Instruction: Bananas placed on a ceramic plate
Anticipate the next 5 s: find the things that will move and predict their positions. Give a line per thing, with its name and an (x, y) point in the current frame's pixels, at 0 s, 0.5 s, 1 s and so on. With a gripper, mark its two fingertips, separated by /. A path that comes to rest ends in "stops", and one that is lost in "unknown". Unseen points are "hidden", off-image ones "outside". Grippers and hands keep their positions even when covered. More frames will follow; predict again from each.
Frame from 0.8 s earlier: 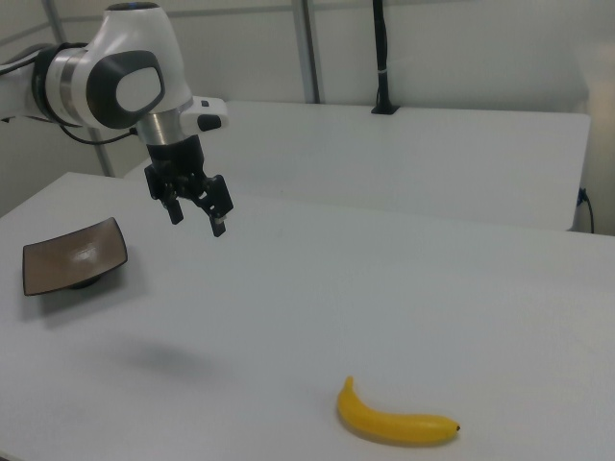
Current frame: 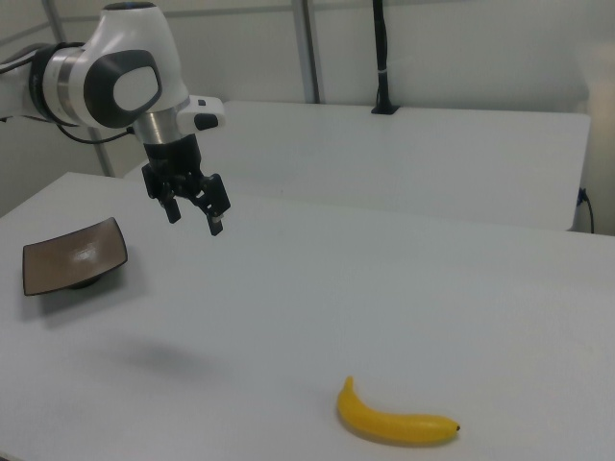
yellow banana: (390, 424) (390, 424) (390, 424) (390, 424) (390, 424) (390, 424) (390, 424) (384, 426) (379, 429) (386, 414) (365, 376)
gripper: (217, 231)/(178, 220) (217, 233)/(179, 222) (237, 235)/(202, 220) (289, 255)/(262, 231) (333, 318)/(314, 286) (370, 375)/(355, 336) (386, 422)/(373, 380) (395, 444)/(381, 402) (396, 443)/(389, 421) (396, 433)/(390, 416) (395, 394)/(388, 379)

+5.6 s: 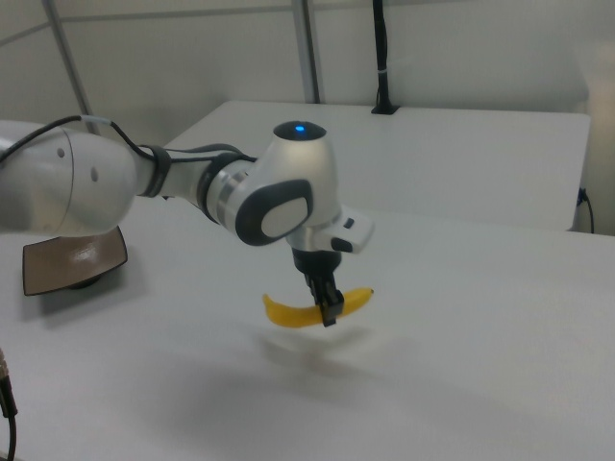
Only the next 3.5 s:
yellow banana: (316, 313) (249, 276) (182, 238) (133, 218) (112, 226) (98, 241) (85, 257) (91, 257)
gripper: (331, 324)/(324, 311) (270, 261)/(263, 251) (194, 227)/(185, 218) (141, 222)/(131, 212) (111, 219)/(102, 211) (93, 220)/(70, 202) (96, 217)/(67, 196) (130, 219)/(89, 213)

